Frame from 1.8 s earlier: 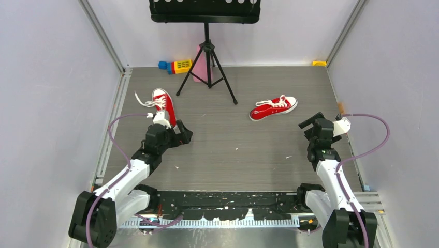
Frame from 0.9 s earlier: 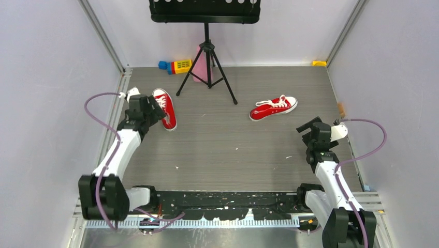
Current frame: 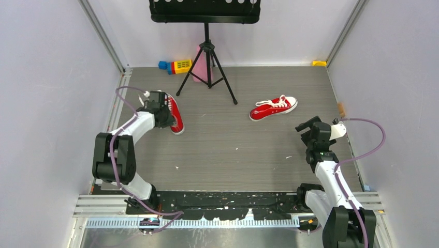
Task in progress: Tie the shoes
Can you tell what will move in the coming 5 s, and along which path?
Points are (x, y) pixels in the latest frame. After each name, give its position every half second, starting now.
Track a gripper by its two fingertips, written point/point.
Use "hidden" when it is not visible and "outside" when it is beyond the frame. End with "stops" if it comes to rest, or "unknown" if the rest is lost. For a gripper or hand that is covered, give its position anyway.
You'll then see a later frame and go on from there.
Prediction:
red sneaker with white laces: (171, 113) (216, 140) (236, 153) stops
robot's left gripper: (172, 124)/(172, 124) (213, 150)/(214, 150) (228, 164)/(237, 167) (214, 150)/(222, 150) (201, 140)/(207, 138) (198, 138)/(205, 135) (197, 137)/(204, 134) (199, 136)/(206, 134) (211, 133)/(220, 131) (207, 139)/(217, 138) (200, 145)/(210, 145)
robot's right gripper: (301, 125)/(312, 139) (292, 127)/(303, 139) (274, 140)/(283, 149) (252, 155)/(261, 160) (233, 133)/(241, 132) (220, 129)/(227, 125) (224, 136)/(228, 132) (225, 131)/(225, 131) (234, 122)/(234, 122) (252, 131)/(253, 131) (267, 149)/(268, 149)

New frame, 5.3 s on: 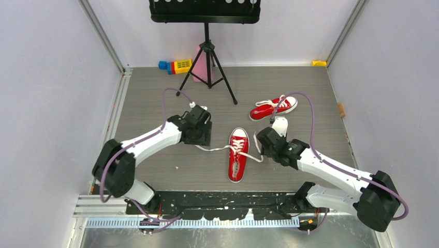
robot's left gripper: (196, 143)/(208, 144) (187, 156)/(204, 147) (200, 155)/(212, 145) (211, 151)/(214, 149) (209, 141)/(210, 141) (211, 139)/(212, 139) (206, 133)/(206, 133) (200, 131)/(200, 131) (210, 133)/(211, 133) (238, 128)/(238, 128) (247, 132)/(255, 138)
robot's right gripper: (265, 148)/(274, 148) (262, 140)/(274, 140) (262, 138)/(275, 138) (262, 138)/(274, 138) (250, 146)/(266, 145) (236, 162)/(244, 160) (248, 159)/(248, 159) (250, 152)/(251, 152) (243, 151)/(257, 151) (261, 140)/(275, 145) (266, 151)/(276, 156)

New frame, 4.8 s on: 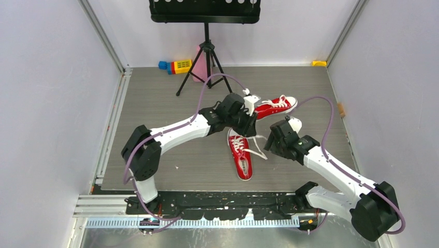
robot's left gripper: (252, 131)/(256, 134) (239, 132)/(247, 137) (237, 142)/(242, 144) (241, 146)/(241, 146) stops
robot's right gripper: (267, 147)/(278, 151) (260, 156)/(268, 159) (262, 153)/(262, 153) (266, 147)/(266, 147) (260, 132)/(262, 133) (266, 149)/(279, 154) (265, 164)/(275, 169) (263, 157)/(270, 160) (263, 152)/(269, 154) (267, 152)/(267, 152) (264, 129)/(264, 129)

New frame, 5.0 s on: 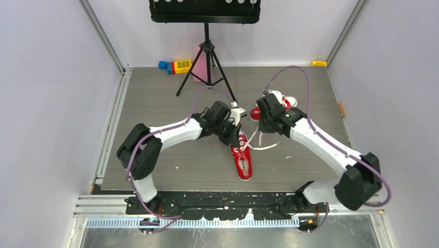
robot's left gripper: (240, 146)/(240, 147) (238, 146)/(238, 146) (238, 142)/(238, 142) (236, 142)/(236, 142) (237, 137)/(238, 137) (231, 137)/(235, 139) (229, 141)/(231, 142) (231, 143)/(235, 145) (231, 143)/(235, 145) (231, 144)/(232, 144) (230, 145)/(230, 146)
robot's right gripper: (262, 128)/(262, 128) (245, 125)/(245, 125) (236, 138)/(236, 138) (237, 144)/(237, 144) (235, 143)/(235, 143) (234, 144)/(234, 144) (233, 142)/(233, 142) (232, 141)/(232, 141) stops

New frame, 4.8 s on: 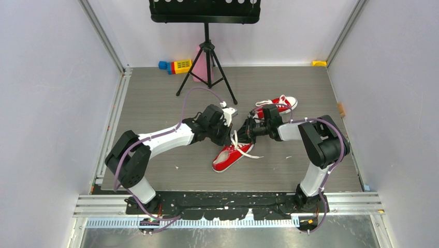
robot's left gripper: (231, 144)/(231, 144) (230, 145)/(230, 145) (222, 143)/(223, 144) (208, 135)/(209, 135) (204, 134)/(204, 134) (206, 136)/(207, 137) (204, 143)/(205, 143) (208, 143)/(209, 143) (208, 141)/(208, 141) (207, 140)/(207, 140) (195, 137)/(196, 137)
robot's right gripper: (230, 140)/(230, 141) (233, 140)/(235, 142) (240, 142)/(247, 147) (249, 147)/(260, 150) (245, 151)/(257, 153) (245, 155)/(248, 155) (252, 156)/(256, 156) (248, 149)/(256, 158) (246, 148)/(247, 151) (255, 147)/(255, 147) (277, 149)/(277, 149)

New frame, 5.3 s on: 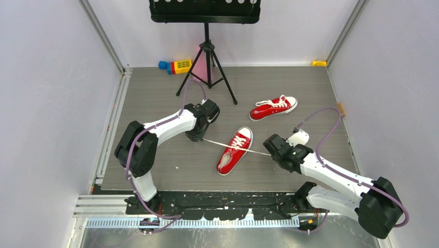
red sneaker with white laces: (235, 151) (235, 151) (234, 150) (232, 148) (232, 147) (230, 146) (230, 145) stops
robot's left gripper: (192, 139)/(193, 139) (197, 145)/(201, 146) (202, 168)/(206, 170) (210, 175)/(213, 176) (206, 166)/(209, 167) (212, 170)/(215, 171) (216, 172)/(219, 172) (221, 171)/(224, 171) (207, 151)/(213, 152) (199, 138)/(214, 149) (206, 130)/(214, 143)
robot's right gripper: (279, 155)/(279, 155) (256, 151)/(265, 154) (243, 156)/(248, 158) (238, 153)/(243, 155) (249, 146)/(253, 148) (245, 143)/(249, 144) (242, 140)/(246, 142) (240, 138)/(245, 140) (245, 137)/(250, 139) (250, 142)/(256, 142) (250, 145)/(255, 145)

